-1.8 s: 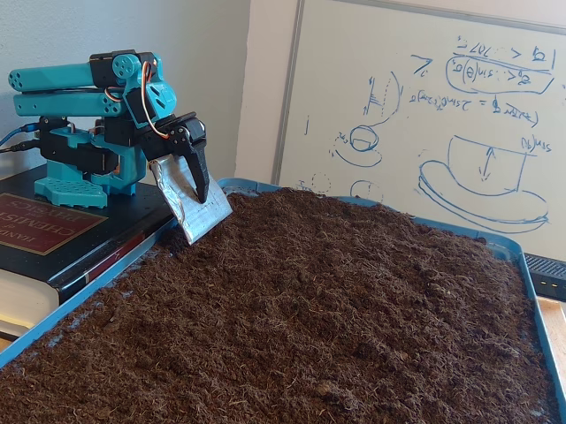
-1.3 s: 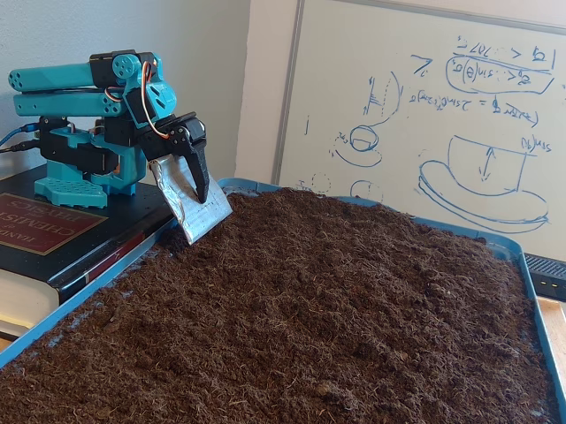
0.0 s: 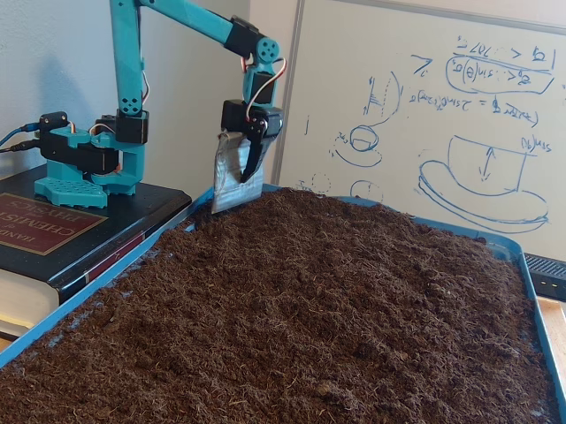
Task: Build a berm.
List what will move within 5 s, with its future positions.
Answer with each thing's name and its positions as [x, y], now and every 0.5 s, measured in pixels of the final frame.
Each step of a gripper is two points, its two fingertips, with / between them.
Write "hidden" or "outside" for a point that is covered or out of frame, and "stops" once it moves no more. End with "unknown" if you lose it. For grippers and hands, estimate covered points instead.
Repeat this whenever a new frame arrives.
metal scraper blade: [239, 171] [225, 183] [238, 191] [250, 199] [286, 195] [307, 180] [267, 146] [241, 180] [242, 215] [264, 217] [293, 218]
black robot gripper: [242, 182]/[236, 179] [227, 196]/[222, 192] [241, 203]/[235, 200] [255, 211]/[248, 208] [295, 205]/[287, 204] [316, 187]/[308, 188] [274, 156]/[267, 155] [244, 192]/[238, 189] [244, 229]/[238, 225] [264, 232]/[258, 229] [297, 232]/[290, 230]

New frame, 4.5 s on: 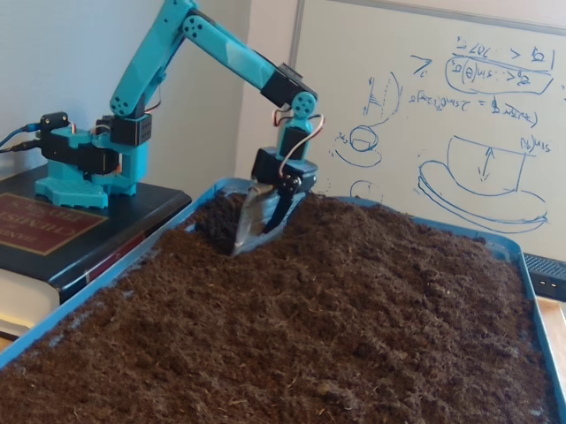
metal scraper blade: [264, 217] [293, 218] [315, 170] [252, 174] [213, 216] [216, 241] [221, 249] [233, 252] [273, 231] [314, 209] [358, 154]
black robot gripper: [264, 232]/[258, 229] [297, 232]/[290, 230] [324, 181]/[317, 180] [258, 185]/[250, 183] [218, 225]/[210, 222] [221, 250]/[213, 247] [228, 262]/[218, 257] [241, 267]/[231, 262] [283, 243]/[273, 241] [325, 220]/[316, 220] [373, 163]/[364, 166]

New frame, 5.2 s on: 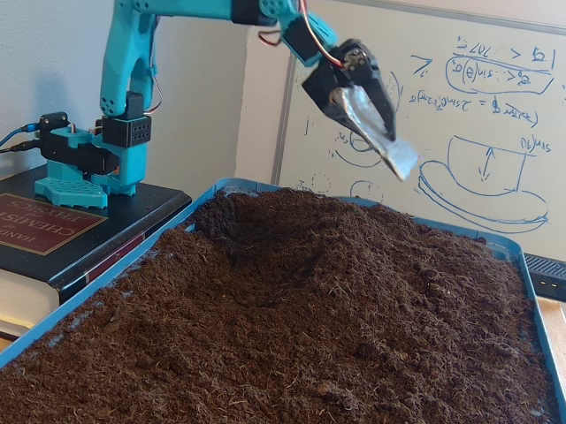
metal scraper blade: [375, 132] [390, 165] [405, 199] [394, 218] [384, 237] [360, 227] [374, 206] [397, 182] [394, 226] [384, 275] [370, 272]
black robot gripper: [393, 140]/[384, 144] [405, 171]/[398, 174] [417, 201]/[411, 205] [406, 220]/[400, 224] [395, 239]/[388, 243] [370, 231]/[363, 233] [386, 209]/[379, 212] [412, 184]/[404, 188] [408, 230]/[400, 233] [397, 280]/[389, 283] [383, 280]/[375, 281]

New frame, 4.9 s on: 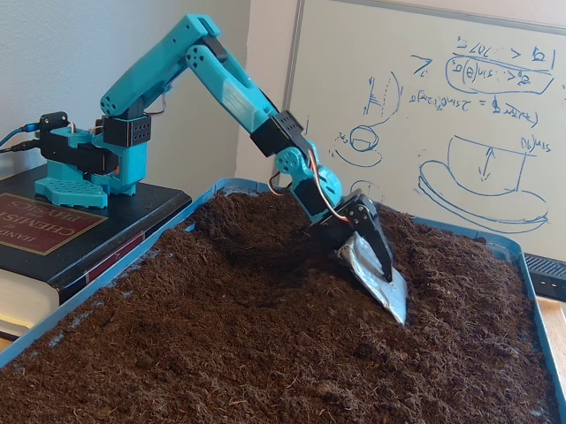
metal scraper blade: [376, 275] [344, 262] [309, 236] [269, 188] [210, 180] [190, 217] [204, 238] [227, 241] [251, 244] [250, 241] [233, 233]
black robot gripper: [389, 282]/[381, 284] [358, 271]/[349, 272] [321, 245]/[313, 246] [278, 199]/[271, 199] [216, 189]/[209, 188] [196, 225]/[189, 224] [210, 248]/[202, 246] [235, 251]/[227, 250] [260, 255]/[251, 254] [258, 251]/[250, 250] [240, 243]/[232, 242]

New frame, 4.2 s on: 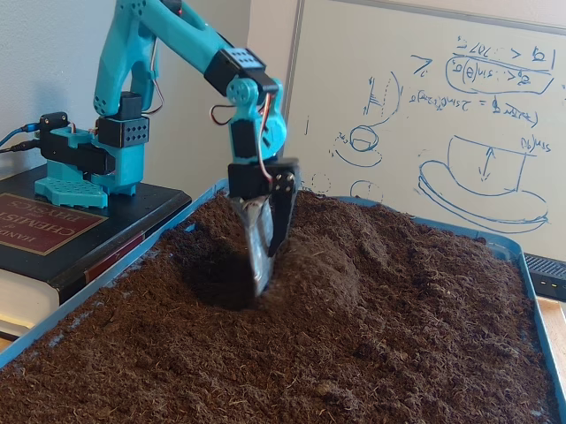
metal scraper blade: [261, 246] [243, 238] [226, 230] [208, 223] [218, 237] [238, 241] [268, 227] [284, 187] [244, 184] [226, 191] [232, 210]
black robot gripper: [270, 256]/[261, 255] [251, 248]/[243, 247] [232, 240]/[224, 238] [213, 231]/[206, 230] [226, 245]/[217, 243] [247, 252]/[237, 250] [279, 238]/[269, 237] [295, 196]/[287, 196] [251, 191]/[244, 190] [232, 198]/[226, 197] [239, 216]/[232, 215]

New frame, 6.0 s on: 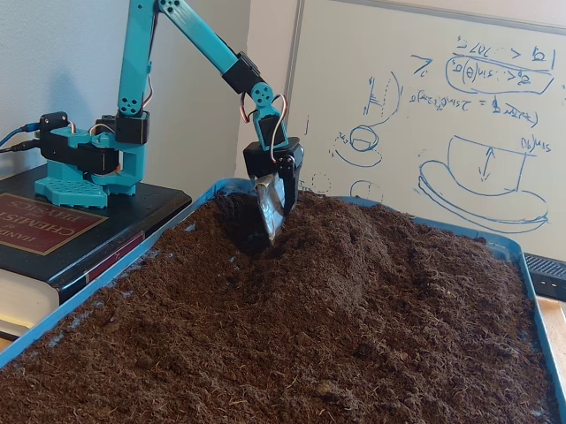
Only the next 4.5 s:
metal scraper blade: [272, 208] [291, 192] [296, 192] [305, 169] [314, 146] [243, 194] [172, 241] [172, 250] [191, 249] [210, 248]
black robot gripper: [286, 216]/[276, 216] [303, 198]/[295, 200] [309, 200]/[301, 201] [319, 174]/[311, 177] [329, 148]/[321, 153] [256, 200]/[248, 201] [183, 251]/[175, 250] [182, 260]/[174, 258] [199, 258]/[192, 256] [217, 256]/[210, 254]

